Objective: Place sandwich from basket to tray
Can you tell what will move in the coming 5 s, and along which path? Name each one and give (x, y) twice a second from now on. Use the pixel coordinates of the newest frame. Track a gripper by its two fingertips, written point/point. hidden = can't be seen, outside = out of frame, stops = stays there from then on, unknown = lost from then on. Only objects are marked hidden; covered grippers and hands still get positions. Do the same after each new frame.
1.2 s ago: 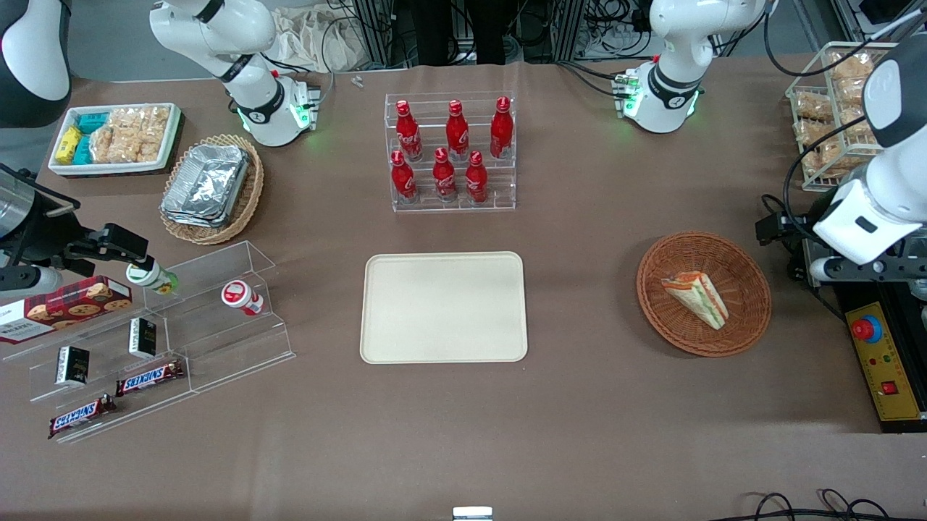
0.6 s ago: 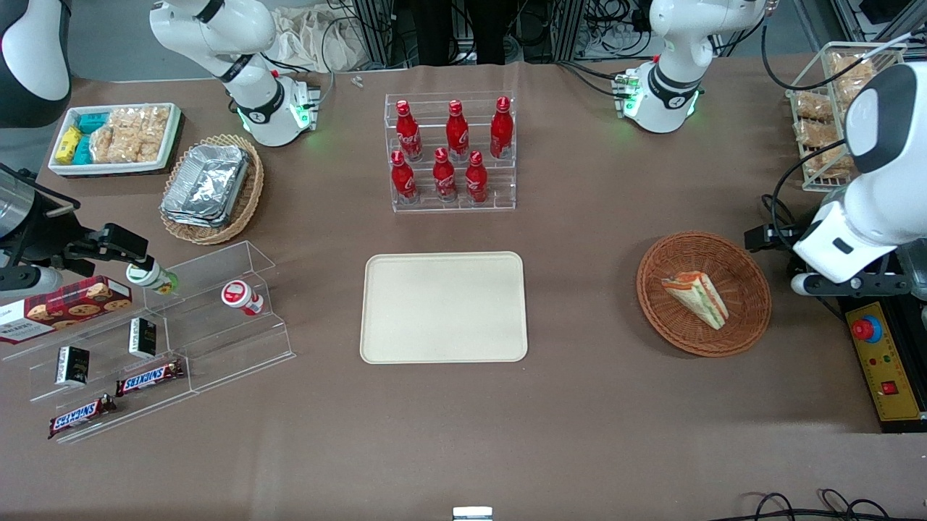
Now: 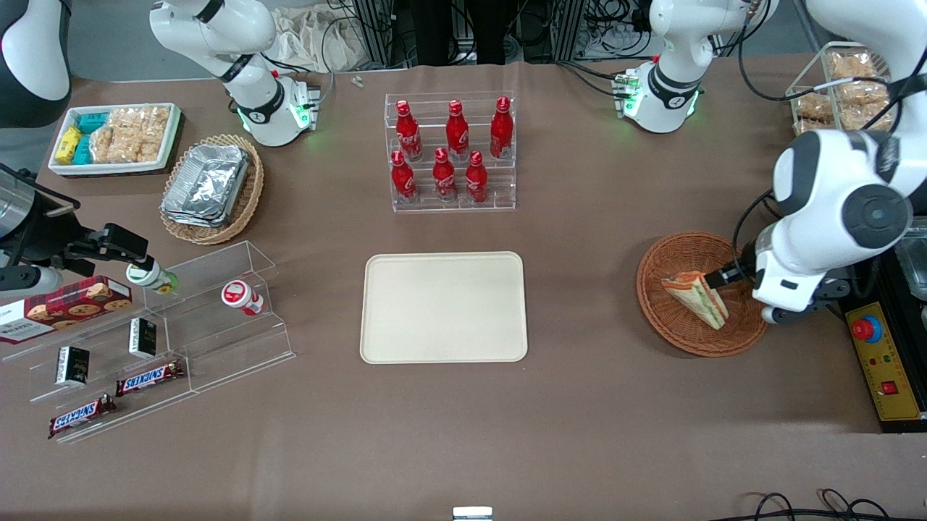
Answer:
wrapped triangular sandwich: (697, 297) (697, 297) (699, 298) (706, 302) (705, 302) (639, 295) (534, 301) (501, 312) stops
gripper: (712, 283)/(753, 263) (686, 291)/(717, 267) (681, 289)/(707, 268) (698, 307)/(706, 298) (712, 295)/(717, 290) (633, 269)/(641, 265) (522, 278)/(529, 277) (493, 295)/(499, 295) (487, 294)/(507, 293) (523, 301)/(568, 293) (630, 283)/(683, 278)

